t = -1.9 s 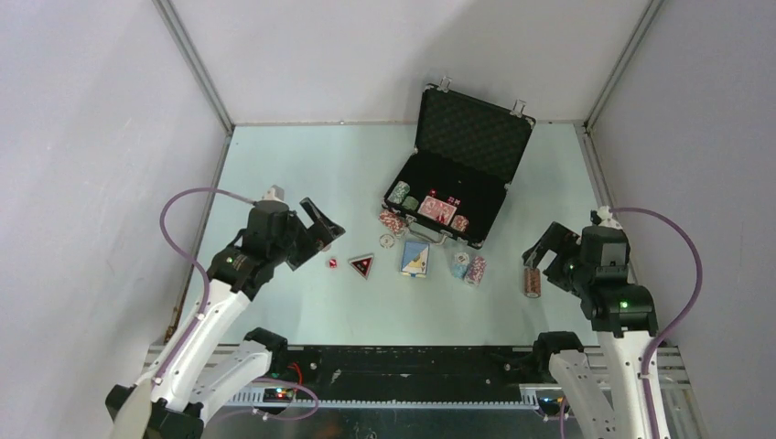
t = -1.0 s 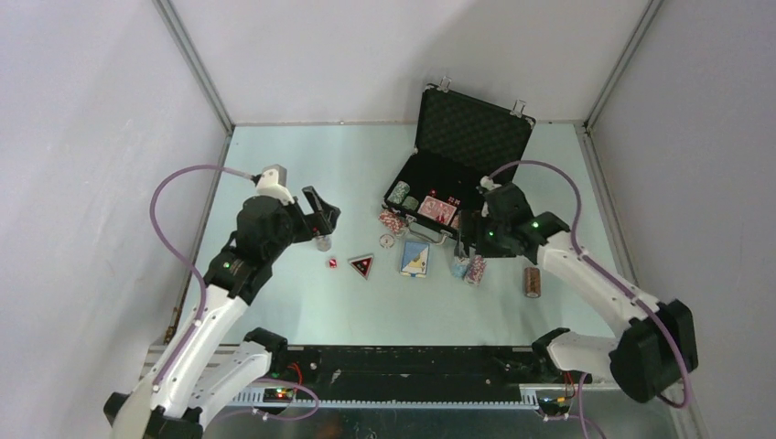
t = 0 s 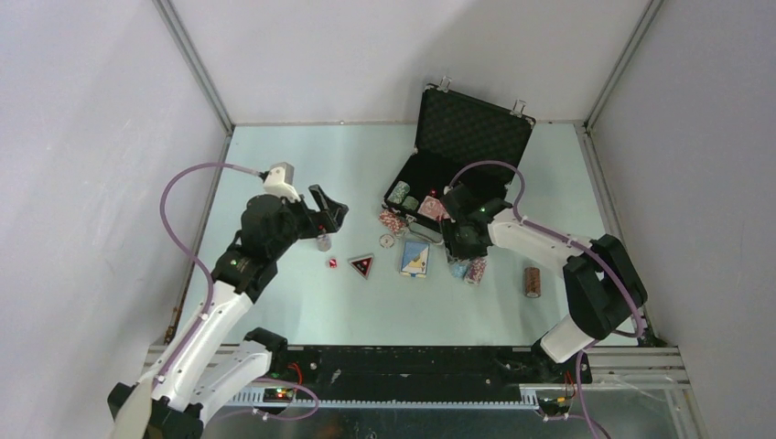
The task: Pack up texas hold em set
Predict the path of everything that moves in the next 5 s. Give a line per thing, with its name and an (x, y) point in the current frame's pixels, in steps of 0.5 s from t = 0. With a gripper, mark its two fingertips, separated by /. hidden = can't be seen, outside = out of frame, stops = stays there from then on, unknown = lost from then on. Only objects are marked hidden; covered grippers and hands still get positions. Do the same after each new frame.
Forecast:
light blue chip stack: (460, 264) (442, 245) (425, 238) (417, 239) (418, 230) (420, 217) (422, 169) (421, 154) (417, 154) (412, 167) (413, 171)
robot's left gripper: (317, 211)/(346, 207) (347, 208)/(375, 214) (388, 217)/(408, 247) (402, 222)/(419, 254) (411, 232)/(417, 244) (408, 226)/(416, 237) (411, 168)/(421, 175) (413, 158)/(422, 163) (410, 163)/(419, 167) (409, 165)/(423, 169) (405, 159)/(425, 164)
robot's right gripper: (451, 261)/(467, 258) (439, 239)/(452, 240) (424, 227)/(433, 229) (412, 229)/(421, 231) (410, 228)/(419, 230) (456, 192)/(482, 202) (499, 197)/(530, 209) (508, 206)/(541, 218) stops

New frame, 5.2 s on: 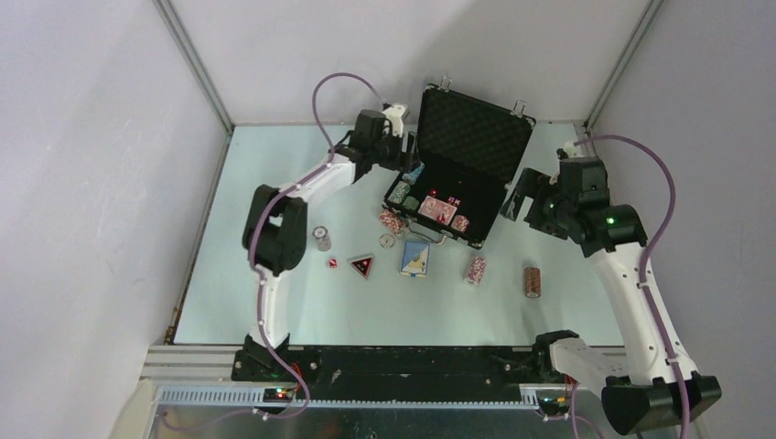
brown chip stack: (532, 281) (532, 281) (532, 281) (532, 281) (527, 281) (520, 279) (513, 276) (509, 274) (501, 239) (491, 221) (482, 224)
robot's left gripper: (399, 158)/(420, 164) (379, 164)/(402, 172) (364, 189)/(390, 195) (350, 191)/(379, 200) (343, 199)/(372, 208) (339, 195)/(369, 205) (337, 194)/(368, 205) (335, 193)/(366, 204) stops
robot's right gripper: (502, 211)/(536, 223) (513, 250)/(544, 264) (518, 267)/(545, 284) (523, 272)/(546, 287) (525, 274)/(534, 279) (516, 272)/(528, 276) (503, 267)/(526, 276) (502, 270)/(516, 275) (495, 223)/(508, 229) (485, 214)/(497, 220) (476, 217)/(488, 224)

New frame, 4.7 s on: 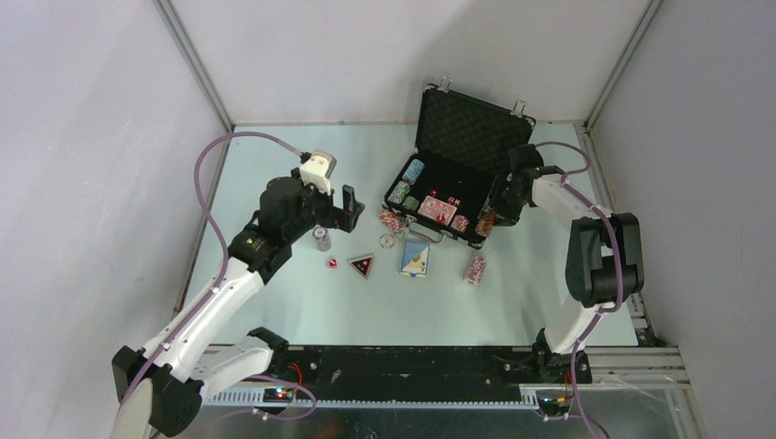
pink patterned chip stack: (475, 269) (475, 269) (475, 269) (473, 269) (475, 256) (482, 232) (488, 209) stops
robot's left gripper: (330, 193)/(363, 205) (330, 195)/(363, 206) (330, 195)/(362, 207) (328, 195)/(361, 207) (322, 196)/(356, 208) (322, 197)/(355, 209) (313, 205)/(347, 216) (305, 212)/(340, 221) (295, 224)/(331, 224) (296, 231)/(331, 227) (305, 234)/(334, 229)
robot's right gripper: (481, 217)/(492, 223) (468, 212)/(492, 226) (472, 226)/(495, 237) (464, 262)/(483, 269) (467, 263)/(479, 268) (491, 221)/(503, 227) (488, 201)/(500, 207) (488, 192)/(500, 197) (481, 190)/(505, 201) (471, 178)/(494, 186) (462, 184)/(486, 190)

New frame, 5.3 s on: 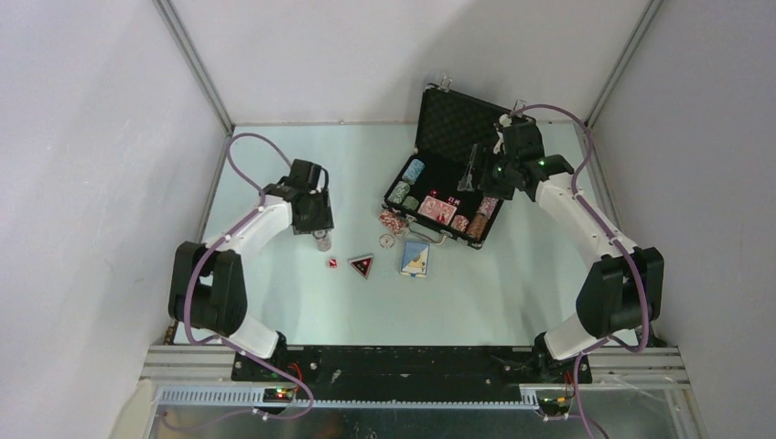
grey chip stack: (321, 238) (321, 238) (338, 242) (367, 250) (395, 258) (415, 261) (426, 257) (431, 250) (448, 234) (478, 210) (476, 192)
robot's left gripper: (310, 231)/(329, 228) (313, 237)/(331, 233) (315, 236)/(328, 234) (323, 243)/(337, 240) (375, 253)/(387, 250) (409, 256)/(418, 254) (414, 253)/(423, 251) (420, 251)/(429, 249) (389, 224)/(415, 222) (322, 209)/(356, 209) (285, 206)/(322, 198)
robot's right gripper: (460, 187)/(483, 193) (452, 189)/(474, 193) (443, 193)/(464, 194) (433, 211)/(453, 207) (429, 243)/(443, 222) (427, 268)/(433, 243) (424, 271)/(428, 248) (425, 265)/(428, 251) (445, 235)/(455, 228) (473, 210)/(486, 214) (470, 190)/(482, 195)

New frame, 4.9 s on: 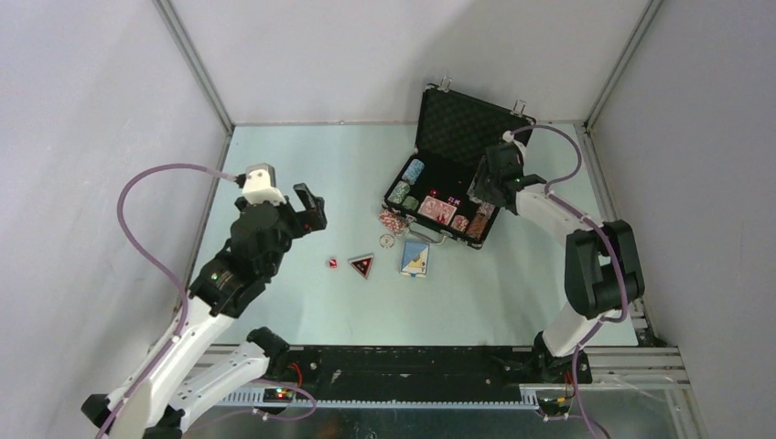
red and white chip stack: (392, 221) (392, 221) (392, 221) (392, 221) (392, 221) (392, 221) (391, 222) (390, 223) (389, 224) (390, 222) (399, 190)
robot's left gripper: (284, 206)/(322, 198) (288, 205)/(326, 198) (297, 213)/(333, 208) (299, 227)/(334, 222) (299, 238)/(334, 237) stops
robot's right gripper: (471, 190)/(484, 195) (460, 186)/(483, 198) (429, 193)/(452, 193) (393, 208)/(411, 200) (383, 210)/(399, 201) (383, 225)/(397, 216) (383, 225)/(396, 217) (380, 224)/(391, 217) (380, 227)/(393, 218) (380, 226)/(390, 220) (392, 181)/(403, 182)

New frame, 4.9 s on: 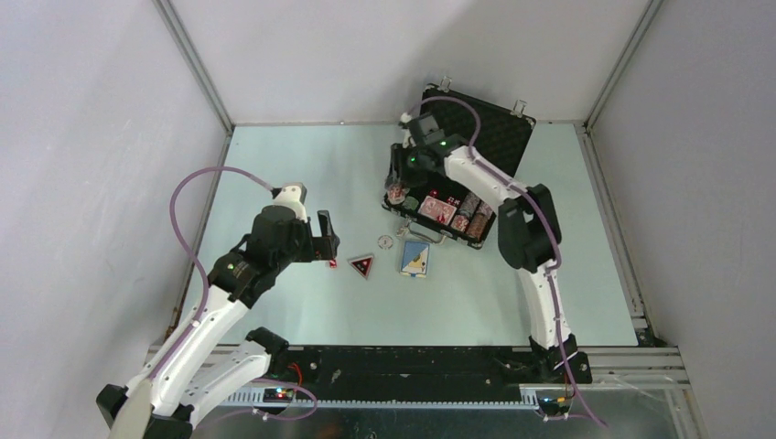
red and white chip stack: (396, 192) (416, 178) (419, 181) stops
robot's left gripper: (302, 239)/(337, 239) (302, 239)/(337, 239) (301, 239)/(336, 238) (300, 239)/(335, 238) (320, 227)/(353, 233) (356, 217)/(383, 231) (389, 209)/(409, 222) (395, 220)/(410, 230) (398, 224)/(410, 232) (405, 230)/(405, 230) (413, 225)/(413, 225)
robot's right gripper: (388, 186)/(399, 187) (412, 168)/(423, 173) (419, 171)/(429, 178) (414, 167)/(431, 180) (420, 162)/(443, 169) (457, 191)/(492, 200) (472, 196)/(508, 203) (485, 201)/(520, 210) (484, 202)/(519, 211) (484, 203)/(518, 211) (436, 214)/(464, 206)

